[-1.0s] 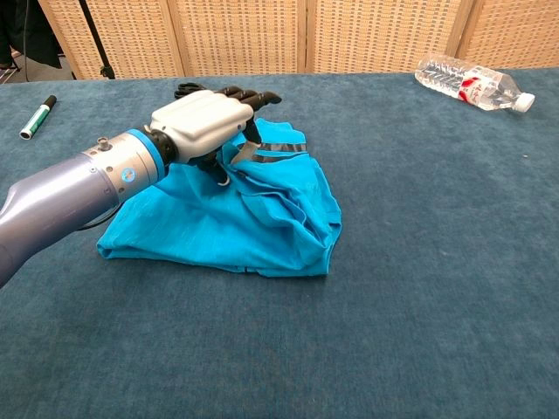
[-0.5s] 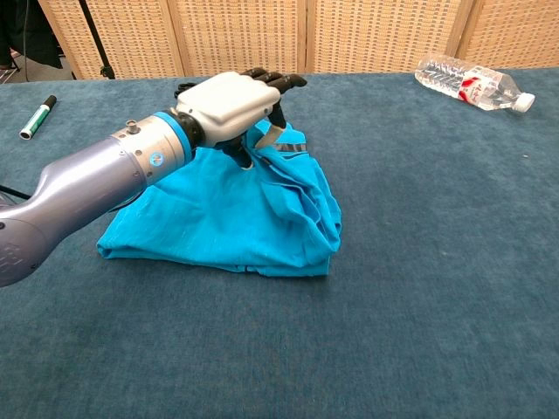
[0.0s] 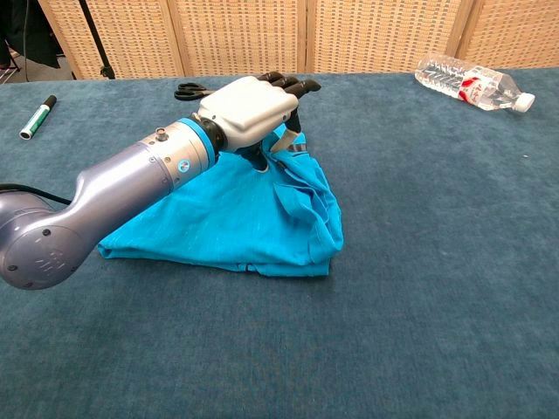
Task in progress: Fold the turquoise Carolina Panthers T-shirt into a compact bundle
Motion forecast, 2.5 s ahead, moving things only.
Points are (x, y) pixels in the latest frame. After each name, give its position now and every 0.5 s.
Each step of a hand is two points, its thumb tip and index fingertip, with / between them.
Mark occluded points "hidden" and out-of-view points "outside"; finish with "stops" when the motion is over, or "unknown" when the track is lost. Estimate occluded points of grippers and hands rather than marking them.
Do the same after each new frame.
white five-fingered robot hand: (265, 170)/(272, 151) (281, 167)/(287, 146) (292, 168)/(325, 97) (285, 151)/(316, 64) (194, 115)/(219, 19) outside

